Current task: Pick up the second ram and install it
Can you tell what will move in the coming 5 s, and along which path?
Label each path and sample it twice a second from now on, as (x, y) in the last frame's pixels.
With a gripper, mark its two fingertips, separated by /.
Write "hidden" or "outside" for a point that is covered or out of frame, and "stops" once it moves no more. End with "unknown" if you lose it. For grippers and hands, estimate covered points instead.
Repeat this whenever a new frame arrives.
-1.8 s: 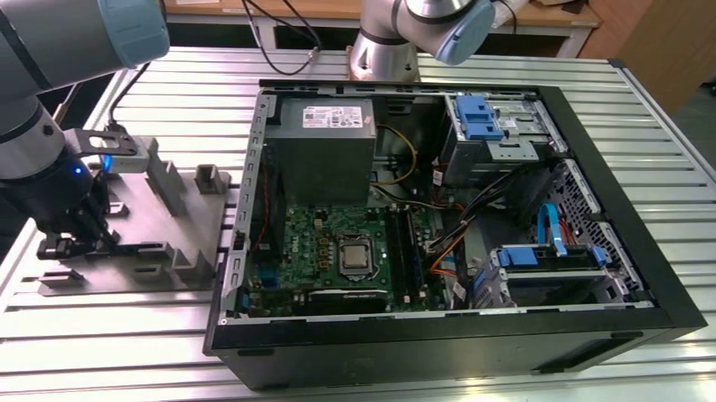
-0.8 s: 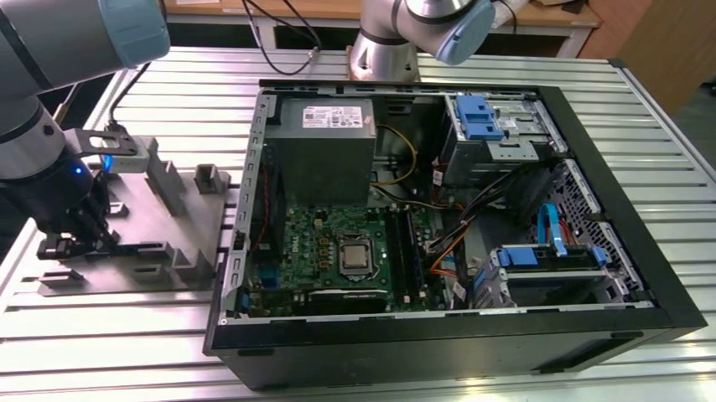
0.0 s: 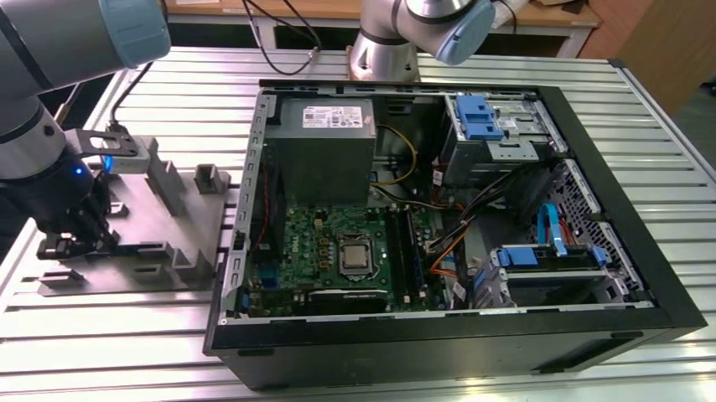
RAM stick: (111, 251) (111, 251) (111, 250) (111, 250) (111, 249) (109, 247) (106, 243) (103, 239) (98, 234) (92, 228) (86, 221)
gripper: (113, 252)/(113, 253) (113, 252)/(113, 253) (112, 251)/(112, 252) (112, 251)/(112, 252) (112, 250)/(112, 251) (110, 249)/(110, 250) (106, 245)/(106, 246) (101, 240)/(101, 241) (97, 235)/(96, 236) (91, 230)/(91, 231) (84, 223)/(84, 224)

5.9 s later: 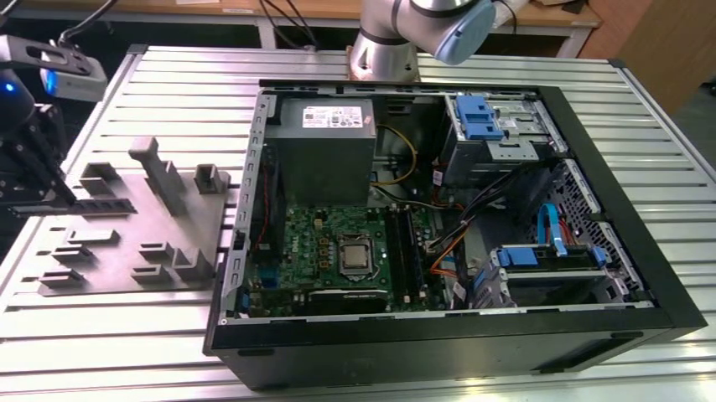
RAM stick: (74, 208) (68, 201) (63, 195) (57, 188) (54, 181) (49, 175) (44, 169) (32, 161) (24, 152) (17, 144) (17, 143)
gripper: (71, 209)/(70, 210) (64, 202)/(63, 203) (59, 197)/(59, 198) (53, 190)/(52, 191) (47, 184)/(46, 185) (42, 177)/(41, 178) (35, 171)/(35, 172) (28, 164)/(28, 165) (20, 156)/(19, 157) (12, 148)/(12, 149) (10, 145)/(9, 146)

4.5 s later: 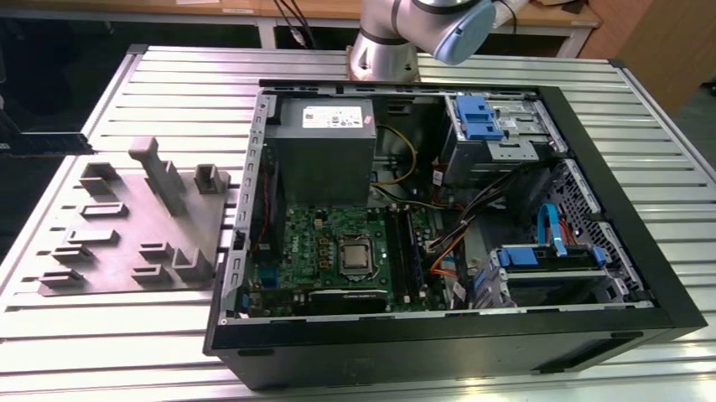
RAM stick: (17, 144) (17, 143) (18, 143) (18, 142) (31, 142) (48, 142) (69, 142) (94, 142) (116, 142) (141, 142) (166, 143)
gripper: (12, 148)/(12, 149) (10, 145)/(9, 146) (9, 145)/(9, 146) (13, 145)/(12, 146) (26, 145)/(26, 146) (45, 144)/(44, 146) (66, 144)/(66, 145) (90, 144)/(89, 145) (115, 144)/(115, 145) (140, 145)/(140, 146) (165, 145)/(165, 146)

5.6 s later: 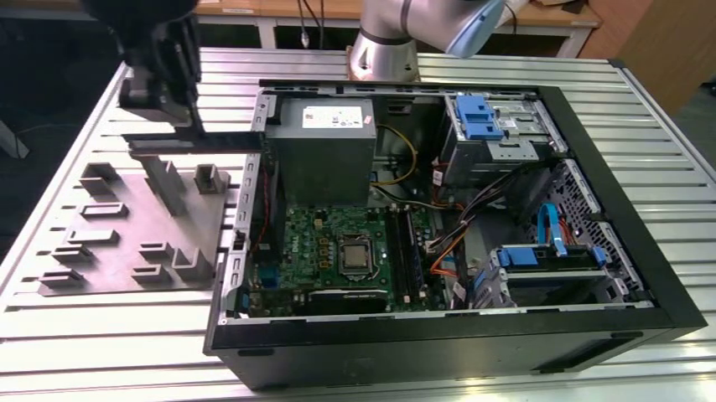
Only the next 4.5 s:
RAM stick: (194, 143) (218, 143) (243, 143) (271, 143) (292, 143) (313, 143) (335, 144) (345, 144) (356, 145) (367, 145)
gripper: (194, 145)/(194, 146) (219, 145)/(218, 146) (242, 145)/(242, 146) (266, 145)/(266, 146) (289, 145)/(289, 146) (312, 145)/(312, 146) (335, 145)/(335, 146) (357, 145)/(357, 146) (365, 145)/(365, 146) (365, 147)/(365, 148)

